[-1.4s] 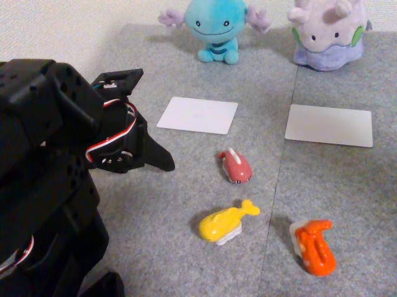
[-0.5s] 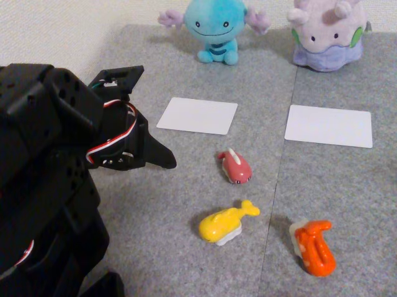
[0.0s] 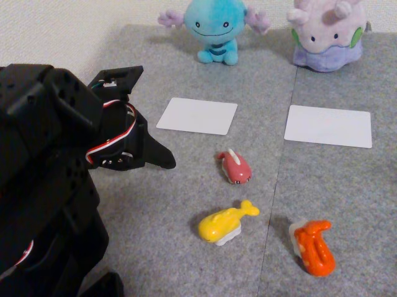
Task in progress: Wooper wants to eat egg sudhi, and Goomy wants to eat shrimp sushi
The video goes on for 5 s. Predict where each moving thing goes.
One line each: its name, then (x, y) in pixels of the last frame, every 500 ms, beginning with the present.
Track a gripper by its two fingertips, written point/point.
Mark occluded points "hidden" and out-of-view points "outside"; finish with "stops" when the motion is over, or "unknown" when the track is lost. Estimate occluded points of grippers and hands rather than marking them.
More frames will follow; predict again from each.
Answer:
yellow egg sushi toy: (226, 223) (226, 223) (226, 223) (226, 223) (226, 223) (226, 223) (218, 221) (207, 208) (208, 181) (181, 85) (173, 51)
gripper: (131, 170)/(158, 168) (135, 141)/(162, 138) (171, 102)/(202, 98) (181, 180)/(216, 185) (189, 194)/(223, 202) (196, 221)/(228, 231) (197, 232)/(212, 237) (198, 231)/(200, 231) (207, 204)/(208, 204) (176, 90)/(177, 90) (169, 65)/(171, 65)

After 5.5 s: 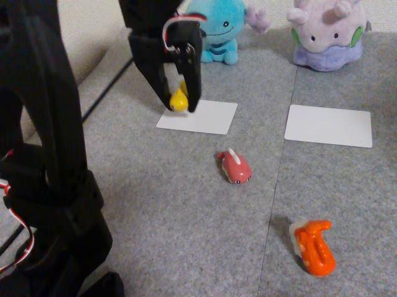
yellow egg sushi toy: (180, 98) (192, 108) (198, 108) stops
gripper: (178, 112)/(179, 112) (189, 120)/(190, 120) (191, 123)/(214, 124) (151, 87)/(179, 84) (115, 21)/(150, 15) (164, 47)/(204, 37) (216, 107)/(264, 91) (239, 213)/(286, 201) (283, 259)/(327, 248) (292, 249)/(332, 238) (280, 241)/(319, 232)

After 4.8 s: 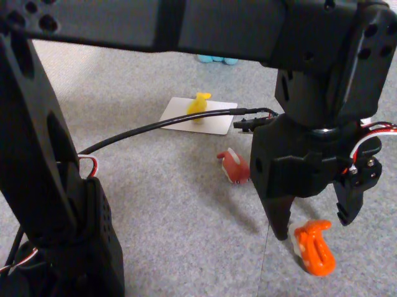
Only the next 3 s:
orange shrimp sushi toy: (313, 246) (313, 246) (313, 247) (313, 253) (308, 237) (297, 186) (293, 160)
gripper: (283, 240)/(322, 230) (284, 251)/(321, 243) (291, 256)/(316, 251) (292, 255)/(295, 255) (288, 248)/(292, 248) (281, 160)/(284, 159) (289, 142)/(292, 141)

